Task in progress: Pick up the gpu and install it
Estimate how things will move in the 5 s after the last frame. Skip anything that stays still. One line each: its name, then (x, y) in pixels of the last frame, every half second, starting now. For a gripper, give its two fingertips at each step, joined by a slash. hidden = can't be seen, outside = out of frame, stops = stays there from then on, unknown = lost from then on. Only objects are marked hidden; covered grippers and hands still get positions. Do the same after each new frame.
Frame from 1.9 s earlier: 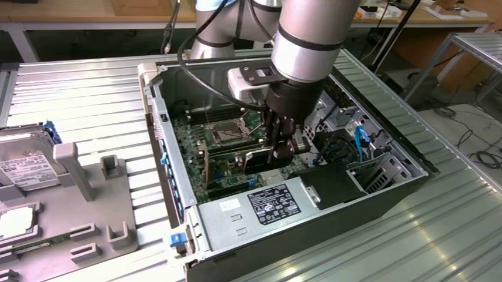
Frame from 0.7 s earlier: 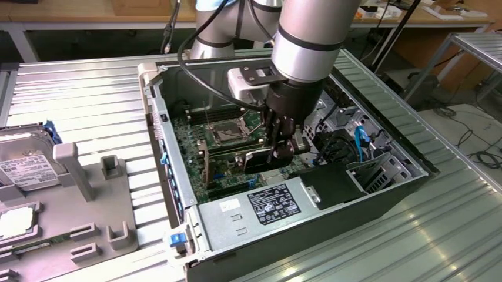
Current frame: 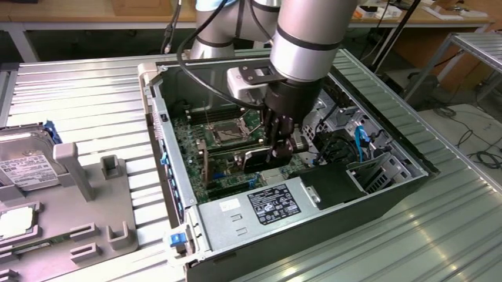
graphics card: (249, 160) (245, 156) (240, 153) (235, 150) (233, 150) (231, 151) (229, 152) (227, 153) stops
gripper: (268, 150)/(272, 158) (264, 145)/(267, 152) (259, 142)/(262, 149) (251, 140)/(254, 147) (248, 142)/(251, 149) (246, 143)/(249, 150) stops

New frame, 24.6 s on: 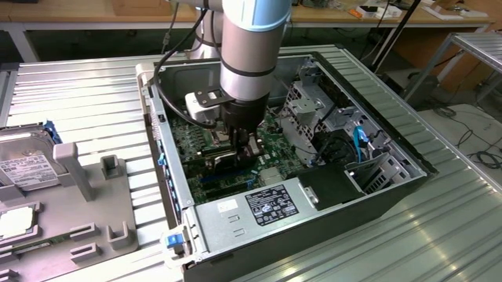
gripper: (234, 157)/(237, 163) (234, 157)/(238, 163) (234, 157)/(238, 163) (233, 154)/(239, 165) (233, 152)/(240, 164) (234, 148)/(241, 160) (235, 142)/(241, 154) (235, 140)/(242, 151) (238, 146)/(238, 146) stops

